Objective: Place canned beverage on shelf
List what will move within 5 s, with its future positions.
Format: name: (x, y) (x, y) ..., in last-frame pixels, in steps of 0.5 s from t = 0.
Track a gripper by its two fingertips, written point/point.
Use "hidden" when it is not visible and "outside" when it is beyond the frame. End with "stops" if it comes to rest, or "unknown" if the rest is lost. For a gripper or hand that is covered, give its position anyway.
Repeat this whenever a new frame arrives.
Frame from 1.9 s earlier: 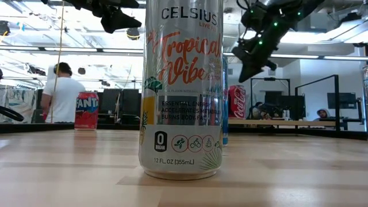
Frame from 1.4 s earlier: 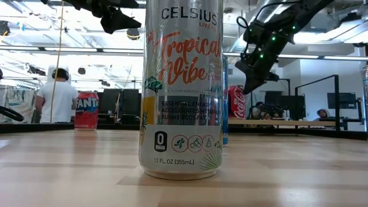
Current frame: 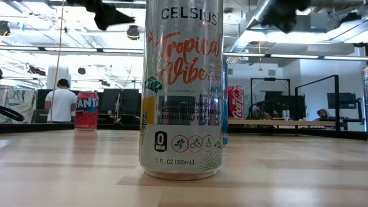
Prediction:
blue Red Bull can: (210, 101) (210, 101) (210, 101) (210, 101) (210, 101) (210, 101) (223, 95) (245, 85) (261, 79) (255, 89) (257, 96)
robot's left gripper: (135, 17)/outside (122, 18)/outside (121, 35)/(117, 15) (121, 34)/(117, 15) (121, 35)/(117, 15) (121, 35)/(117, 15) (121, 34)/(117, 15) (122, 30)/(118, 9) (122, 28)/(118, 6) stops
robot's right gripper: (260, 20)/(259, 21) (229, 9)/(229, 10) (208, 17)/(201, 31) (215, 40)/(200, 56) (217, 52)/(202, 65) (208, 66)/(197, 76) (231, 37)/(219, 47) (263, 40)/(257, 44) (259, 68)/(258, 71) (251, 79)/(252, 81) (251, 82)/(253, 84)

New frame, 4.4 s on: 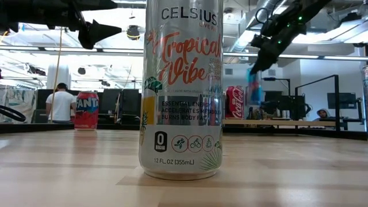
blue Red Bull can: (254, 87) (257, 96) (258, 98) (259, 100) stops
robot's right gripper: (251, 75)/(251, 77) (251, 82)/(253, 84) (254, 84)/(256, 87) (253, 87)/(256, 90) (252, 88)/(256, 90) (251, 81)/(257, 85) (252, 77)/(266, 78) (250, 88)/(264, 88) (251, 93)/(266, 92) (253, 93)/(264, 92) (252, 93)/(261, 93)

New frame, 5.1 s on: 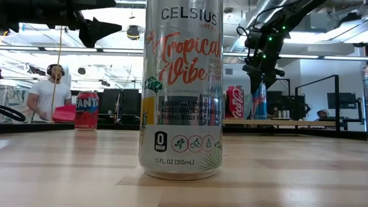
robot's left gripper: (122, 25)/(116, 3) (122, 26)/(118, 5) (122, 26)/(118, 5) (122, 26)/(118, 5) (122, 26)/(117, 4) (122, 23)/(118, 1) (122, 24)/(118, 3) (121, 33)/(117, 15) (121, 35)/(115, 18) stops
robot's right gripper: (251, 92)/(260, 93) (251, 92)/(257, 92) (255, 94)/(261, 94) (255, 94)/(261, 94) (255, 94)/(261, 94) (249, 76)/(255, 77) (231, 42)/(233, 52) (197, 37)/(201, 47) (189, 57)/(200, 64) (187, 70)/(200, 75) (184, 81)/(197, 84)

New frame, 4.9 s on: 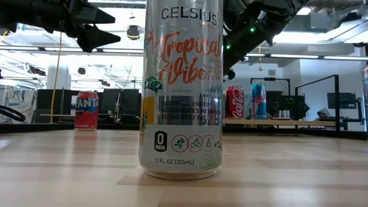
white Celsius can: hidden hidden (263, 74) (270, 83) (278, 91) (283, 95) (282, 97) stops
robot's right gripper: (184, 82)/(197, 85) (193, 63)/(201, 70) (246, 47)/(252, 52) (259, 63)/(268, 64) (267, 71)/(278, 72) (270, 75)/(281, 75) (269, 80)/(280, 80) (267, 77)/(282, 77) (270, 69)/(288, 70) (269, 76)/(287, 74) (272, 78)/(290, 76)

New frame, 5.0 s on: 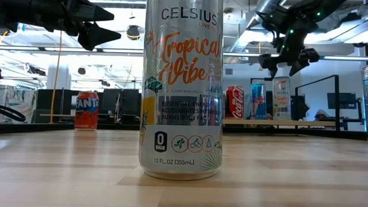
robot's right gripper: (272, 78)/(290, 76) (274, 81)/(293, 80) (272, 76)/(289, 75) (271, 75)/(290, 75) (273, 83)/(291, 82) (274, 83)/(290, 82) (274, 83)/(288, 81) (272, 83)/(287, 82) (271, 84)/(288, 82) (268, 71)/(285, 70) (249, 38)/(259, 45)

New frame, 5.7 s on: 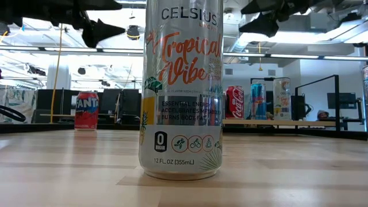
orange-red Fanta can: (86, 111) (86, 111) (86, 111) (86, 111) (86, 111) (87, 111) (98, 107) (147, 68) (177, 69) (202, 79) (217, 86)
robot's left gripper: (127, 30)/(125, 9) (117, 59)/(130, 53) (90, 74)/(106, 78) (81, 89)/(98, 93) (82, 100)/(99, 104) (85, 102)/(100, 106) (98, 101)/(110, 100) (148, 64)/(155, 56) (194, 38)/(201, 24) (213, 71)/(221, 65) (214, 74)/(220, 70)
robot's right gripper: (242, 14)/(240, 31) (247, 19)/(243, 35) (247, 21)/(243, 35) (249, 25)/(243, 37) (250, 26)/(244, 37) (249, 25)/(243, 36) (250, 25)/(246, 38) (258, 26)/(258, 39) (260, 27)/(262, 39) (259, 30)/(261, 40) (256, 33)/(260, 42)

